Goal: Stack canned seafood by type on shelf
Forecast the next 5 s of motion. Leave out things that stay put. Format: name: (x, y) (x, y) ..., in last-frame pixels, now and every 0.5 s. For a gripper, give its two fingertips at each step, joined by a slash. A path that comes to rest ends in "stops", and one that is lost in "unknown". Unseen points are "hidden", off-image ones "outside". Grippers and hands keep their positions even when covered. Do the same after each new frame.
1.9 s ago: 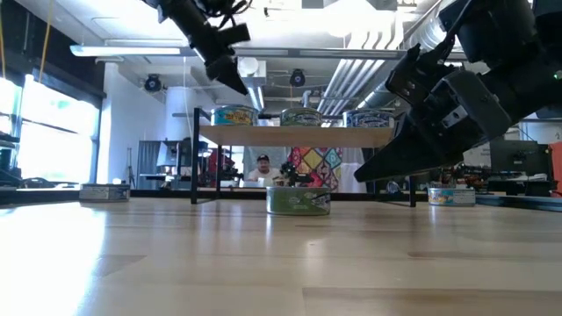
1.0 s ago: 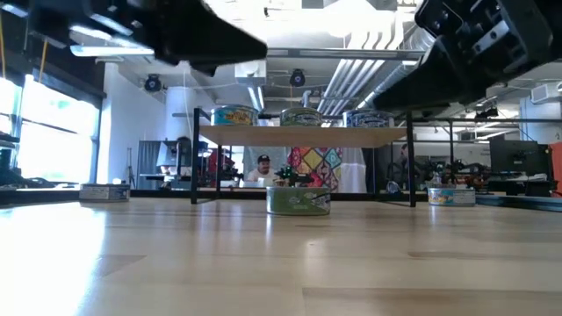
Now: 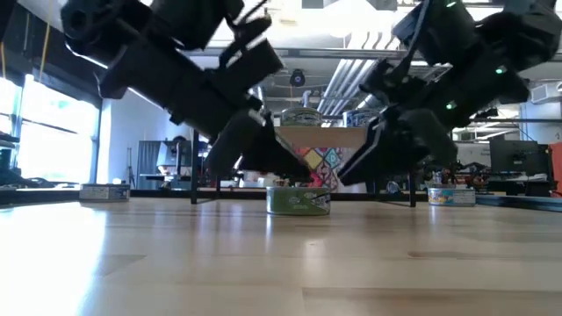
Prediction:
green tuna can: (299, 201) (297, 201) (285, 192) (281, 167) (271, 134) (273, 147) (320, 65) (308, 83) (300, 92) (301, 94) (299, 102)
robot's left gripper: (306, 166)/(309, 173) (296, 196)/(296, 197) (290, 171)/(290, 171) (282, 131)/(282, 131) (260, 99)/(260, 99) (260, 111)/(259, 111) (238, 126)/(238, 126) (237, 138)/(237, 138) stops
robot's right gripper: (342, 182)/(339, 177) (373, 195)/(361, 195) (351, 145)/(334, 142) (344, 155)/(319, 135) (307, 148)/(293, 116) (285, 150)/(276, 135) (328, 73)/(321, 62) (306, 78)/(308, 71) (298, 93)/(299, 86) (303, 94)/(305, 86) (307, 99)/(309, 87)

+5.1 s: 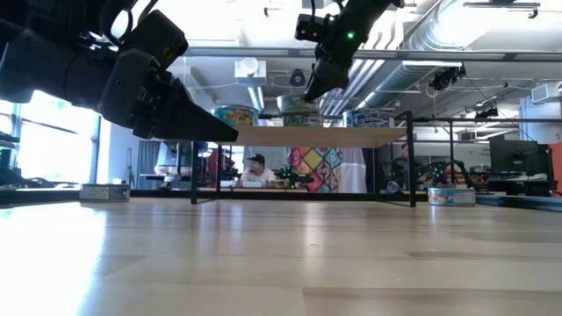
green tuna can: (299, 104) (277, 133) (234, 177) (191, 178) (170, 178) (177, 179) (217, 145) (270, 88) (287, 76) (295, 51) (296, 34)
robot's left gripper: (236, 138)/(237, 138) (238, 135)/(238, 134) (259, 68)/(260, 68) (226, 96)/(226, 96) (162, 132)/(161, 137) (185, 175)/(182, 178) (271, 153)/(275, 144) (297, 81)/(303, 65) (299, 76)/(304, 60) (311, 56)/(314, 38) (318, 39)/(318, 18)
robot's right gripper: (308, 99)/(310, 88) (316, 99)/(317, 93) (321, 100)/(322, 98) (340, 156)/(335, 155) (344, 140)/(340, 143) (340, 140)/(337, 143) (353, 135)/(342, 137) (332, 93)/(317, 70) (335, 87)/(323, 48) (311, 84)/(301, 48) (299, 48)/(293, 12)

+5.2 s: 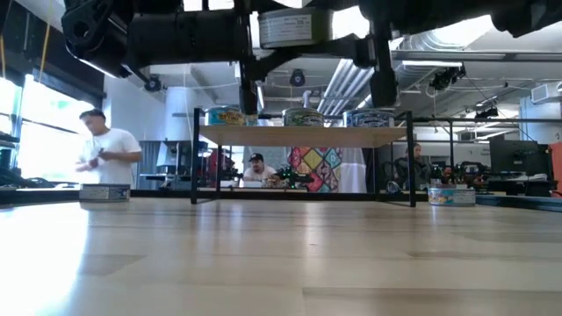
green tuna can: (296, 28) (299, 47) (299, 41) (348, 57) hidden hidden hidden hidden (389, 2) (385, 7) (356, 17)
robot's left gripper: (318, 44)/(318, 19) (318, 71)/(319, 30) (315, 78)/(317, 40) outside outside outside outside outside outside outside (343, 1)/(345, 3)
robot's right gripper: (299, 49)/(295, 26) (302, 64)/(300, 44) (301, 59)/(298, 37) (343, 61)/(343, 45) outside outside outside outside outside/(383, 4) (407, 9)/(378, 18) (363, 71)/(352, 60)

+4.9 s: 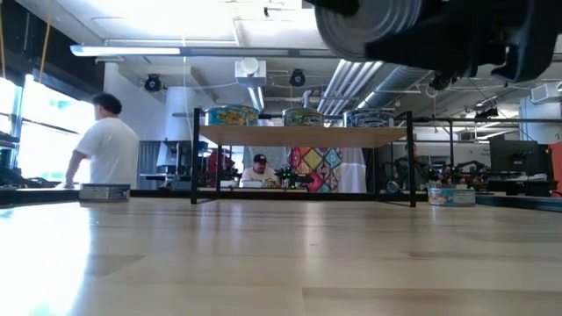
green tuna can: (368, 15) (328, 35) (305, 75) (299, 95) (303, 96) (304, 99) (293, 127) (273, 180) (196, 177) (116, 175) (122, 175)
robot's left gripper: outside/(352, 0) (312, 9)/(314, 18) (293, 75)/(292, 85) (297, 89)/(297, 100) (303, 83)/(305, 101) (315, 80)/(318, 97) (323, 77)/(328, 91) (300, 56)/(299, 69) (233, 97)/(230, 105) (130, 108)/(136, 114) (130, 196)/(127, 205)
robot's right gripper: (363, 50)/(351, 42) (406, 146)/(400, 130) (412, 144)/(407, 131) (412, 144)/(407, 132) (412, 144)/(407, 132) (411, 144)/(407, 132) (411, 143)/(407, 132) (408, 145)/(405, 134) (407, 154)/(395, 145) (392, 154)/(385, 146) (392, 154)/(384, 145)

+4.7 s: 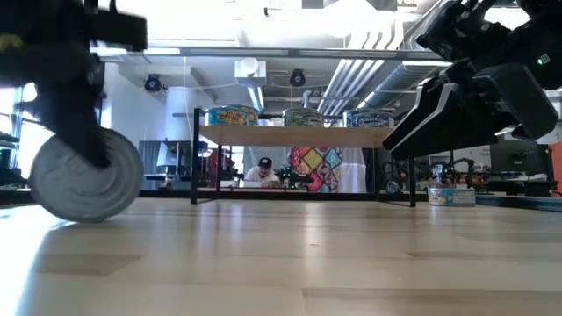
green tuna can: (86, 175) (147, 176) (285, 86) (288, 47) (285, 44) (301, 32) (314, 48) (312, 70) (307, 91) (306, 100) (305, 101)
robot's left gripper: (106, 147)/(109, 160) (181, 203)/(183, 201) (315, 90)/(320, 74) (323, 44)/(323, 24) (322, 50)/(323, 17) (318, 53)/(317, 16) (247, 40)/(252, 22) (224, 49)/(234, 39) stops
robot's right gripper: (392, 155)/(385, 146) (387, 149)/(378, 140) (378, 99)/(349, 53) (318, 59)/(304, 9) (304, 60)/(296, 38) (316, 60)/(306, 35) (327, 32)/(326, 21) (305, 98)/(304, 89) (308, 110)/(304, 94) (309, 111)/(305, 94) (312, 103)/(308, 90)

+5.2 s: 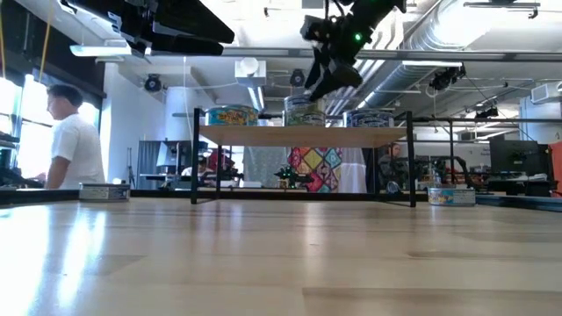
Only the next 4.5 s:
light blue seafood can: (451, 197) (451, 197) (451, 197) (451, 197) (451, 197) (451, 197) (452, 197) (428, 199) (388, 202) (273, 202)
robot's left gripper: (223, 48)/(233, 38) (219, 47)/(228, 36) (216, 51)/(225, 41) (217, 53)/(226, 43) (217, 53)/(226, 43) (217, 53)/(226, 43) (218, 52)/(227, 42) (218, 52)/(227, 41) (218, 52)/(227, 41) (221, 44)/(223, 32)
robot's right gripper: (312, 100)/(308, 88) (378, 109)/(356, 112) (529, 180)/(508, 169) (485, 180)/(491, 176) (473, 178)/(473, 178) (454, 190)/(454, 190) (462, 198)/(462, 198) (465, 196)/(465, 196) (419, 191)/(419, 191) (274, 185)/(274, 185)

